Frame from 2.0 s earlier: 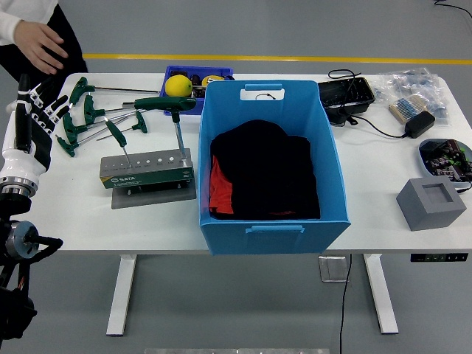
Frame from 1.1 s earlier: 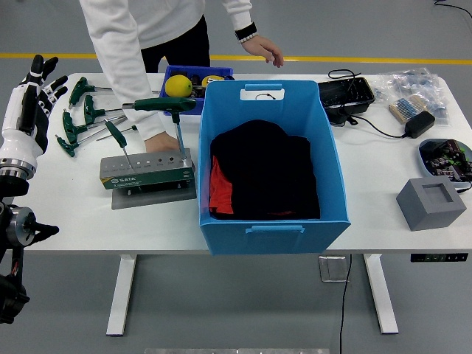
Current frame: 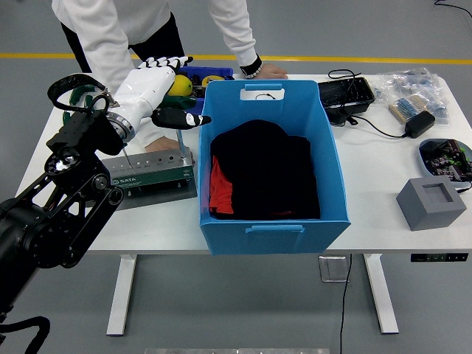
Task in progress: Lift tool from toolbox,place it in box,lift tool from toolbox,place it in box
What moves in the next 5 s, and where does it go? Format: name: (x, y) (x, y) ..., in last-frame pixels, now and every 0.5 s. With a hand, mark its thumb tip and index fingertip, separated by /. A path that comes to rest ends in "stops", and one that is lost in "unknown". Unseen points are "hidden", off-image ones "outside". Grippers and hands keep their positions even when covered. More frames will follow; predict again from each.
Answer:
large green T-handle hex key: (169, 122) (169, 122) (169, 122) (169, 122) (169, 122) (168, 121) (168, 120) (169, 119) (169, 111) (171, 103) (172, 93)
white and black robot hand: (210, 119)/(192, 58) (198, 126)/(181, 77) (196, 123)/(178, 92) (196, 127)/(176, 98) (193, 129)/(169, 104) (191, 130)/(164, 111) (192, 127)/(162, 113) (195, 123)/(163, 111) (193, 110)/(161, 101) (189, 97)/(162, 90) (189, 83)/(163, 77)

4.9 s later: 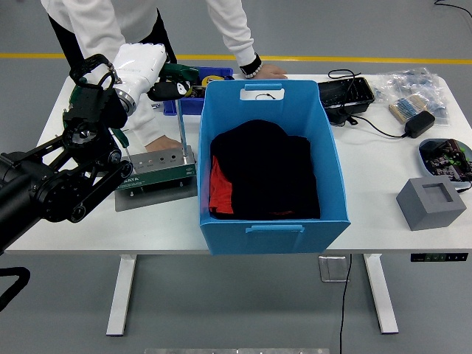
large green T-handle hex key: (173, 95) (172, 83) (183, 65) (223, 50) (244, 106) (254, 143) (264, 156) (268, 164) (272, 162) (276, 166) (277, 173)
white and black robot hand: (190, 86)/(163, 80) (187, 74)/(163, 66) (196, 55)/(172, 45) (234, 34)/(206, 25) (259, 91)/(233, 81) (270, 129)/(246, 118) (281, 146)/(259, 131) (285, 159)/(266, 139) (285, 162)/(278, 134) (300, 150)/(297, 114) (323, 126)/(318, 80)
human hand on the left: (189, 150)/(195, 161) (189, 150)/(195, 161) (189, 150)/(195, 161) (188, 150)/(193, 162) (184, 150)/(185, 162) (179, 150)/(176, 162) (128, 153)/(158, 158) (122, 154)/(159, 158) stops

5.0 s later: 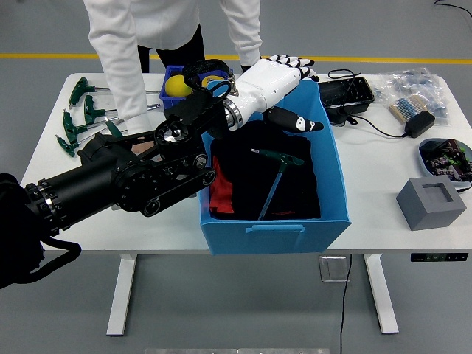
small green T-handle hex key: (119, 140) (119, 140) (119, 140) (119, 140) (119, 140) (119, 140) (119, 140) (119, 140) (119, 140) (119, 140) (125, 131)
white and black robot hand: (323, 126)/(318, 80) (305, 88)/(292, 44) (234, 64)/(217, 42) (148, 75)/(131, 78) (77, 102)/(92, 112) (72, 143)/(94, 144) (77, 149)/(100, 153) (89, 145)/(111, 151) (92, 135)/(115, 143) (96, 126)/(124, 134) (104, 112)/(135, 121)
human hand on the left: (119, 155)/(160, 158) (119, 155)/(160, 158) (119, 155)/(160, 158) (119, 155)/(160, 158) (119, 155)/(160, 158) (119, 155)/(160, 158) (119, 155)/(160, 158) (119, 155)/(160, 158) (119, 155)/(160, 158) (119, 155)/(160, 158) (157, 150)/(159, 158)

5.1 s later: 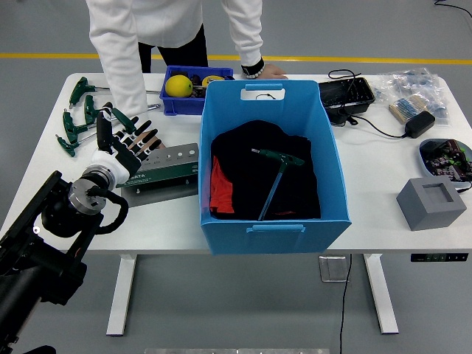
small green T-handle hex key: (126, 129) (126, 114) (160, 86) (207, 75) (218, 87) (215, 97) (223, 104) (235, 108) (271, 127) (257, 151) (230, 176)
white and black robot hand: (105, 108)/(137, 118) (105, 88)/(138, 102) (137, 58)/(173, 72) (200, 42)/(226, 63) (242, 64)/(242, 76) (253, 89)/(244, 88) (248, 89)/(252, 103) (263, 98)/(263, 114) (295, 152)/(289, 131) (268, 169)/(270, 142) (268, 172)/(274, 137)
human hand on the left: (167, 149)/(159, 158) (167, 148)/(158, 157) (159, 140)/(146, 150) (99, 85)/(84, 97) (25, 22)/(11, 26) outside outside outside outside outside outside
human hand on the right: (265, 80)/(287, 77) (265, 80)/(287, 77) (265, 80)/(287, 77) (252, 69)/(270, 68) (186, 44)/(202, 44) (119, 29)/(136, 28) outside outside outside outside outside

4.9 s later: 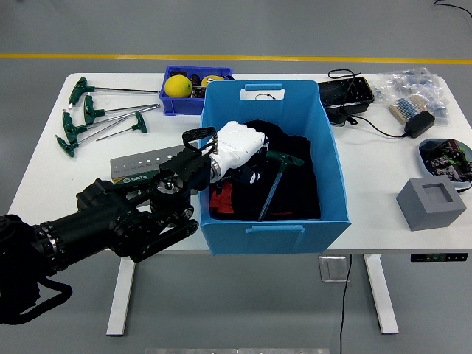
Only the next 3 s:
white and black robot hand: (258, 178)/(266, 146) (307, 148)/(303, 103) (225, 55)/(221, 38) (95, 31)/(113, 30) (61, 60)/(86, 68) (70, 71)/(92, 79) (69, 73)/(92, 81)

